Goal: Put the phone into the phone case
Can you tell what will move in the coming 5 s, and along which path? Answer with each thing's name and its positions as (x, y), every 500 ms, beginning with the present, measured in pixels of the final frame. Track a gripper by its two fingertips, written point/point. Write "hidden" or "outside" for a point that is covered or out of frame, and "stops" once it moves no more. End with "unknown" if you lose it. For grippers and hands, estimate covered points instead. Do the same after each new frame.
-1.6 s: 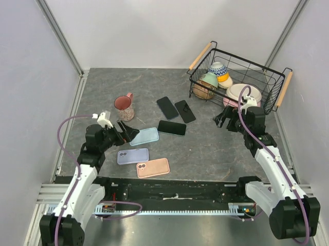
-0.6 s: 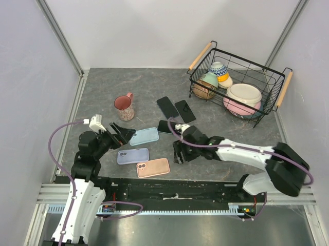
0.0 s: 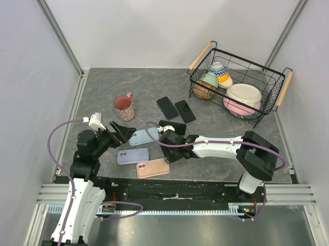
pink phone case: (153, 168) (159, 165) (166, 160) (173, 157) (170, 159) stops
robot's left gripper: (124, 133)/(134, 128) (125, 134)/(135, 129) (125, 136)/(135, 130) (127, 138)/(137, 133) (128, 138)/(138, 133) (130, 137)/(139, 132) (132, 138)/(141, 133) (141, 134)/(152, 131) (144, 129)/(158, 128) (151, 124)/(163, 122) (157, 123)/(167, 121)
robot's right gripper: (166, 160)/(171, 157) (168, 160)/(168, 160) (183, 150)/(183, 150) (188, 149)/(188, 149) (182, 153)/(187, 151) (182, 137)/(199, 134) (181, 137)/(197, 134) (178, 137)/(192, 136) (177, 135)/(190, 136) (176, 128)/(187, 130) (175, 126)/(185, 129)

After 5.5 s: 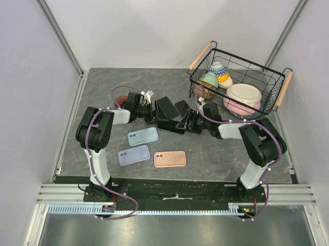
black phone: (172, 127) (173, 128) (172, 127) (162, 129) (155, 138) (158, 140) (158, 140) (158, 140) (163, 142) (175, 136) (180, 139)
robot's left gripper: (162, 122)/(169, 119) (171, 130)/(172, 129) (171, 128)/(171, 128) (159, 129)/(159, 129) (151, 141)/(151, 141) (154, 143)/(154, 143) (155, 142)/(155, 142) (155, 140)/(156, 141) (146, 135)/(154, 138) (126, 136)/(139, 134) (139, 139)/(150, 139)
robot's right gripper: (177, 127)/(185, 129) (179, 131)/(188, 134) (182, 130)/(191, 132) (187, 126)/(197, 127) (187, 135)/(194, 134) (174, 145)/(177, 143) (170, 141)/(170, 141) (170, 140)/(170, 140) (169, 141)/(169, 141) (187, 135)/(187, 135) (189, 139)/(189, 139)

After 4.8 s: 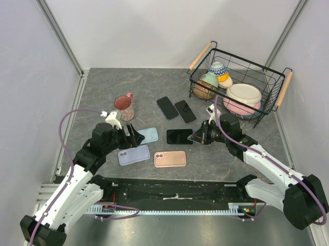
black phone: (180, 137) (180, 141) (179, 145) (178, 148) (176, 149) (173, 153) (173, 156) (173, 157) (172, 157) (170, 156) (169, 156)
robot's left gripper: (131, 138)/(144, 136) (147, 144)/(156, 144) (150, 147)/(158, 147) (149, 148)/(158, 147) (149, 151)/(157, 150) (148, 153)/(157, 152) (148, 154)/(157, 152) (151, 156)/(159, 155) (155, 159)/(163, 157) (156, 158)/(165, 157) (154, 150)/(164, 150)
robot's right gripper: (189, 137)/(189, 137) (189, 141)/(189, 141) (189, 145)/(189, 145) (187, 147)/(187, 147) (185, 148)/(185, 148) (183, 152)/(183, 152) (183, 156)/(183, 156) (183, 156)/(183, 156) (181, 156)/(181, 156) stops

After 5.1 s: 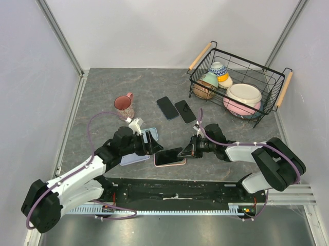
robot's left gripper: (153, 148)/(162, 147) (153, 149)/(161, 149) (162, 152)/(169, 152) (173, 156)/(175, 156) (174, 156)/(175, 156) (174, 157)/(174, 157) (173, 157)/(173, 157) (171, 157)/(171, 157) (169, 157)/(169, 157) (167, 157)/(167, 157) (166, 157)/(166, 157)
robot's right gripper: (179, 156)/(179, 156) (179, 156)/(179, 156) (179, 157)/(179, 157) (180, 157)/(180, 157) (180, 158)/(180, 158) (177, 158)/(181, 158) (176, 159)/(182, 159) (174, 159)/(183, 158) (174, 159)/(184, 158) (174, 158)/(185, 157) (183, 161)/(194, 158)

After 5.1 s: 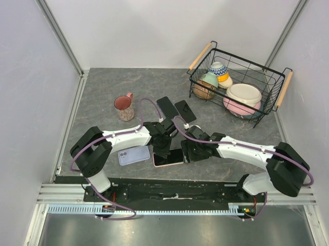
robot's left gripper: (166, 157)/(166, 157) (163, 157)/(163, 157) (163, 157)/(163, 157) (164, 157)/(164, 157) (172, 158)/(172, 158) (173, 158)/(173, 158) (174, 157)/(174, 157) (178, 155)/(178, 155) (181, 155)/(181, 155) (177, 152)/(177, 152) (169, 149)/(169, 149)
robot's right gripper: (184, 161)/(196, 158) (186, 158)/(195, 157) (182, 159)/(186, 159) (182, 159)/(184, 159) (183, 160)/(185, 160) (182, 159)/(185, 159) (182, 150)/(188, 151) (180, 149)/(183, 150) (181, 149)/(183, 150) (180, 150)/(182, 150) (179, 149)/(180, 149)

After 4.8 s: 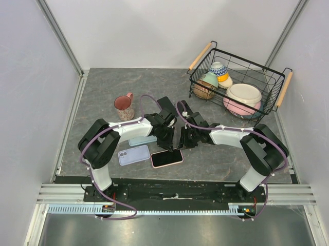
black phone: (167, 158) (167, 158) (167, 158) (167, 158) (167, 158) (169, 158) (177, 159) (200, 161) (213, 161) stops
pink phone case: (167, 158) (167, 158) (167, 158) (167, 158) (167, 158) (169, 158) (177, 159) (200, 161) (213, 161) stops
robot's left gripper: (172, 150)/(172, 150) (161, 147)/(161, 147) (147, 156)/(155, 156) (150, 160)/(155, 159) (153, 161)/(155, 161) (154, 161)/(156, 161) (162, 159)/(164, 159) (186, 157)/(187, 157) (197, 149)/(203, 149) (158, 136)/(165, 134) (126, 136)/(135, 132)
robot's right gripper: (179, 149)/(180, 149) (180, 146)/(181, 146) (183, 145)/(189, 144) (180, 153)/(185, 152) (181, 151)/(181, 151) (180, 144)/(192, 142) (185, 137)/(197, 135) (191, 134)/(204, 133) (193, 135)/(205, 134) (190, 136)/(203, 134) (189, 139)/(201, 137)

